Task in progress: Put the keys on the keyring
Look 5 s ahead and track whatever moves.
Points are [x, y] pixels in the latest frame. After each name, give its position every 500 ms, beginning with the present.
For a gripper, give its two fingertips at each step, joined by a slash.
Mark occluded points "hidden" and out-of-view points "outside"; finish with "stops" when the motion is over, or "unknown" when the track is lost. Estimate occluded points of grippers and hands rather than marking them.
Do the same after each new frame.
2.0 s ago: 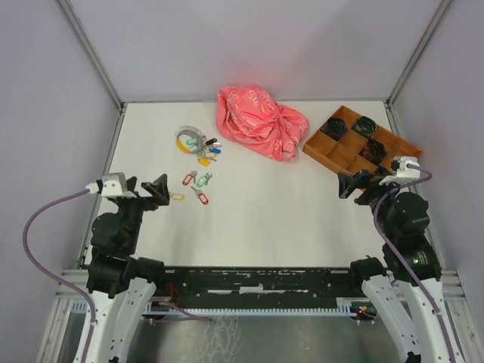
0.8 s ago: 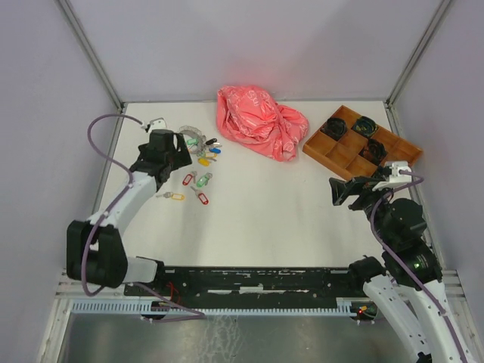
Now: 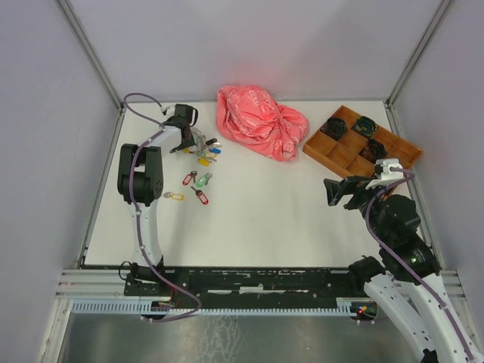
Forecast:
large keyring with tagged keys: [197, 144] [202, 149] [227, 160] [251, 197] [255, 219] [251, 211] [252, 211] [253, 212] [255, 210] [250, 208] [245, 207]
robot's left gripper: [174, 150]/[185, 145] [182, 149]/[186, 147] [213, 159]/[216, 158] [238, 189]/[241, 189] [239, 197]/[242, 198] [239, 189]/[242, 191] [243, 191]/[246, 192] [244, 192]/[247, 194] [240, 191]/[243, 192] [236, 191]/[239, 192] [229, 193]/[232, 194]
robot's right gripper: [326, 178]/[352, 175] [325, 178]/[351, 175] [318, 182]/[344, 178] [301, 192]/[323, 186] [284, 199]/[303, 194] [273, 200]/[285, 195] [260, 210]/[267, 205] [252, 210]/[257, 207] [256, 223]/[257, 222] [266, 212]/[274, 205] [262, 206]/[275, 192]

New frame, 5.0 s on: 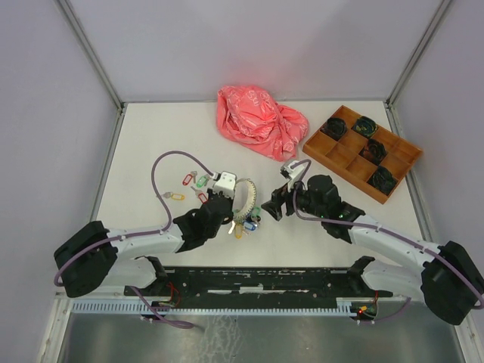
robot's left gripper: [228, 193]/[231, 194] [224, 190]/[227, 191] [223, 191]/[223, 191] [225, 191]/[228, 192] [226, 194]/[230, 194] [230, 200]/[232, 201] [234, 199]/[236, 199] [233, 204]/[236, 205] [233, 203]/[240, 205] [236, 206]/[242, 208] [237, 210]/[242, 212]
robot's right gripper: [262, 205]/[276, 191] [258, 194]/[275, 178] [254, 205]/[264, 190] [256, 206]/[266, 195] [250, 199]/[256, 193] [248, 198]/[250, 196] [246, 200]/[247, 199] [248, 200]/[248, 200] [253, 204]/[253, 204] [257, 211]/[257, 211] [259, 216]/[262, 212]

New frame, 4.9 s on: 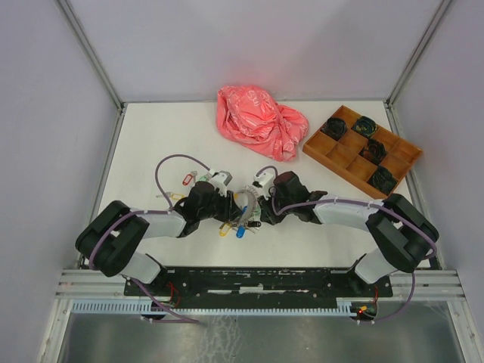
robot's left gripper: [237, 210]/[242, 212] [237, 210]/[242, 212] [237, 210]/[242, 212] [237, 210]/[242, 212] [237, 210]/[242, 212] [237, 210]/[242, 212] [237, 210]/[242, 212] [239, 204]/[244, 211] [246, 208]/[248, 216] [251, 211]/[252, 215] [253, 211]/[253, 213]
robot's right gripper: [261, 219]/[264, 215] [253, 209]/[255, 206] [251, 214]/[253, 211] [254, 213]/[255, 210] stops

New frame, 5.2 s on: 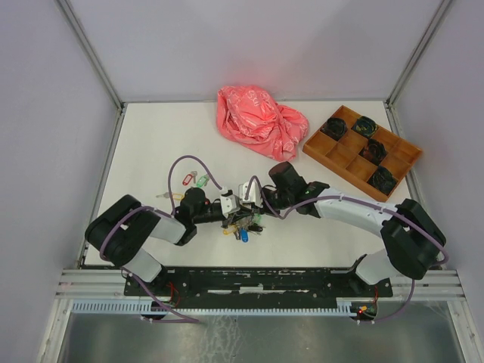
robot's right gripper: [254, 211]/[254, 211] [253, 211]/[253, 211] [259, 210]/[260, 202] [258, 207]/[260, 199] [254, 209]/[256, 202] [251, 208]/[254, 201] [258, 198]/[262, 192] [259, 210]/[261, 203] [252, 213]/[253, 207] [250, 214]/[250, 209] [250, 213]/[250, 211]

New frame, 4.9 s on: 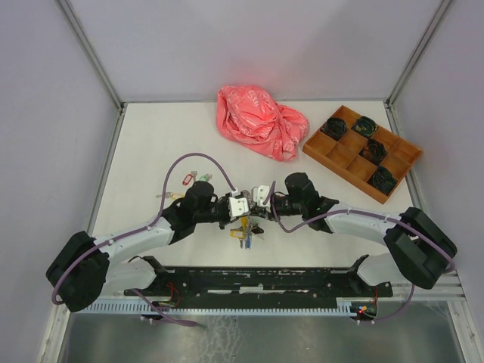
large keyring with tagged keys: [247, 220] [248, 220] [252, 216] [255, 212] [259, 209] [259, 214] [260, 212] [261, 208] stops
robot's left gripper: [248, 214]/[248, 214] [248, 214]/[248, 214] [237, 194]/[243, 206] [236, 199]/[244, 209] [244, 202]/[249, 209] [252, 208]/[255, 215] [250, 205]/[255, 213] [250, 199]/[255, 203] [252, 199]/[255, 203] [256, 198]/[259, 202] [257, 197]/[259, 199]
robot's right gripper: [250, 213]/[250, 211] [251, 213]/[251, 213] [256, 210]/[256, 210] [258, 208]/[258, 208] [259, 205]/[259, 205] [261, 212]/[261, 212] [261, 205]/[261, 205] [261, 204]/[261, 204] stops

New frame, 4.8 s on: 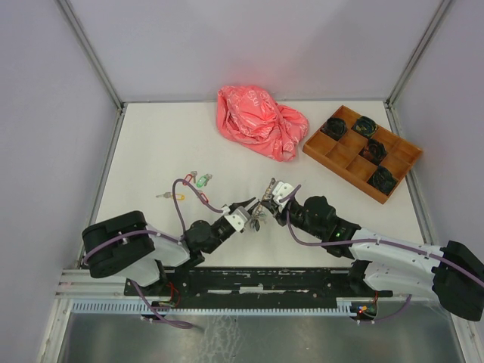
large keyring with tagged keys: [262, 205] [262, 204] [262, 205] [262, 206] [262, 212] [264, 210] [263, 211] [263, 208] [264, 207] [263, 208] [261, 215]
robot's left gripper: [257, 198]/[259, 200] [256, 196]/[258, 198] [259, 197]/[261, 199] [261, 199]/[261, 199] [258, 209]/[258, 210] [247, 203]/[251, 211] [248, 202]/[253, 210] [254, 199]/[258, 204] [259, 198]/[262, 202] [262, 200]/[262, 200] [261, 212]/[261, 212]
robot's right gripper: [261, 201]/[261, 201] [261, 201]/[261, 201] [261, 202]/[261, 202] [261, 204]/[261, 204] [261, 208]/[261, 208] [265, 208]/[265, 208] [264, 208]/[264, 208] [264, 204]/[264, 204] [263, 204]/[263, 204] [263, 205]/[263, 205] [262, 212]/[262, 212]

